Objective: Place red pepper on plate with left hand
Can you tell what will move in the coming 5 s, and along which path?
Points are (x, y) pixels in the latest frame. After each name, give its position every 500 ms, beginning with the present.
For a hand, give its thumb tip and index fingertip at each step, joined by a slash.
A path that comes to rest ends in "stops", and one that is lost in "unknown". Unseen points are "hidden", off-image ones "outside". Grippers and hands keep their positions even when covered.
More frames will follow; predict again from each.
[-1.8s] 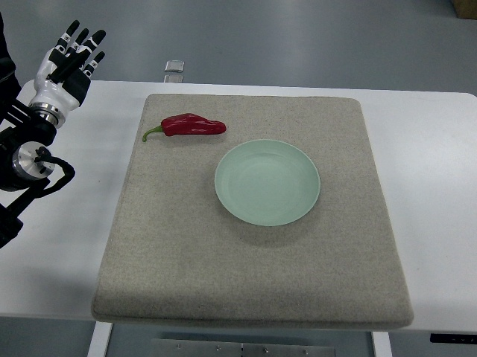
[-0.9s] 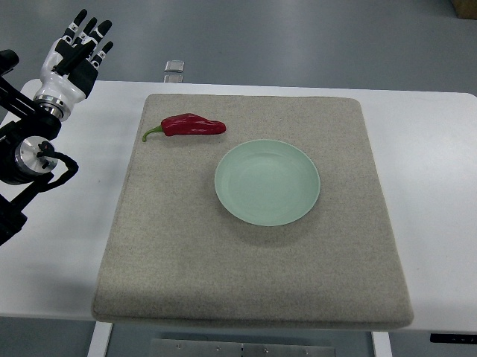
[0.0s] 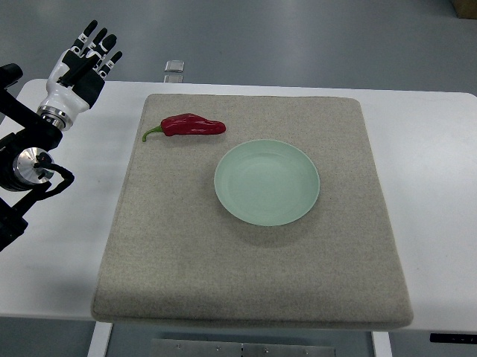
left robot hand: (113, 36)/(95, 22) (136, 50)/(117, 22) (158, 64)/(138, 22) (176, 80)/(159, 26) (179, 107)/(179, 48) (179, 128)/(194, 66) (184, 133)/(199, 92) (188, 134)/(200, 108) stops

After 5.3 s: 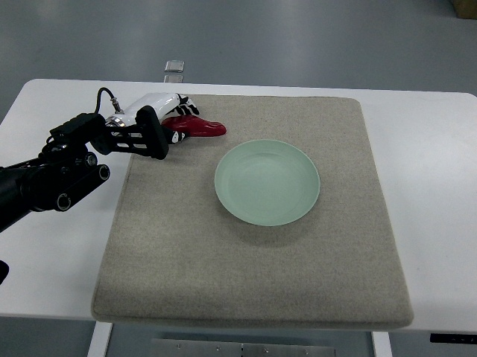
red pepper: (189, 127) (190, 127) (199, 115) (245, 130) (273, 147) (272, 165) (274, 174) stops
left robot hand: (188, 135)/(198, 114) (189, 134)/(198, 116) (199, 122)/(206, 103) (244, 138)/(255, 119) (269, 155)/(283, 136) (269, 173)/(284, 155) (267, 184)/(287, 161) (264, 175)/(286, 126) (238, 143)/(248, 91) (196, 103)/(187, 67) (154, 63)/(127, 43)

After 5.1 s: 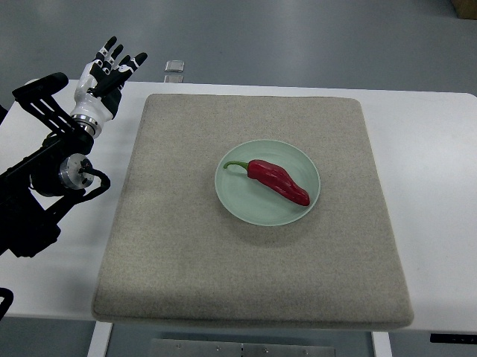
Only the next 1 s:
left robot hand: (145, 55)/(115, 38) (141, 57)/(113, 43) (137, 60)/(112, 49)

